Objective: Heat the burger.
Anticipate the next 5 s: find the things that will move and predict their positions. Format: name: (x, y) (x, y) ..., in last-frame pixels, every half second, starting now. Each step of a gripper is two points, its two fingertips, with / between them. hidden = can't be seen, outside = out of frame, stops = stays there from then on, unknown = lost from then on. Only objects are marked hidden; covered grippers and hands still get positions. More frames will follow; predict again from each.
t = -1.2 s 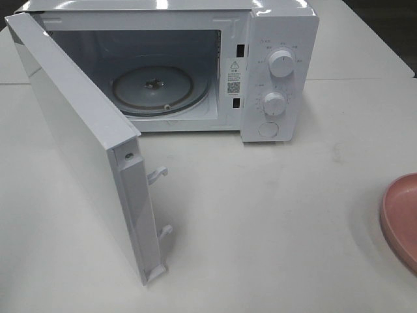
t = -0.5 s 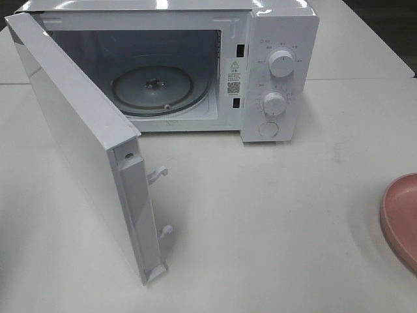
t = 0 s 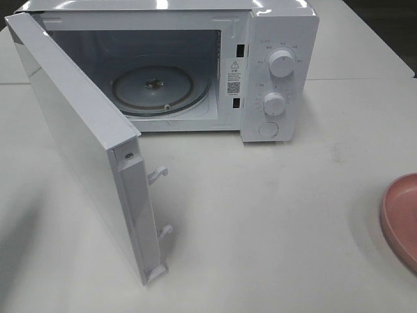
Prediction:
white microwave door: (90, 142) (90, 142) (117, 118) (132, 93) (135, 84) (135, 80) stops
black robot gripper: outside (23, 125)/(34, 159) (80, 112)/(88, 148) (125, 96)/(136, 128) (159, 77)/(173, 105) (195, 73)/(211, 97) (206, 77)/(227, 99) (172, 91)/(203, 111) (115, 116)/(162, 137) (59, 141)/(121, 162) (25, 156)/(96, 178)

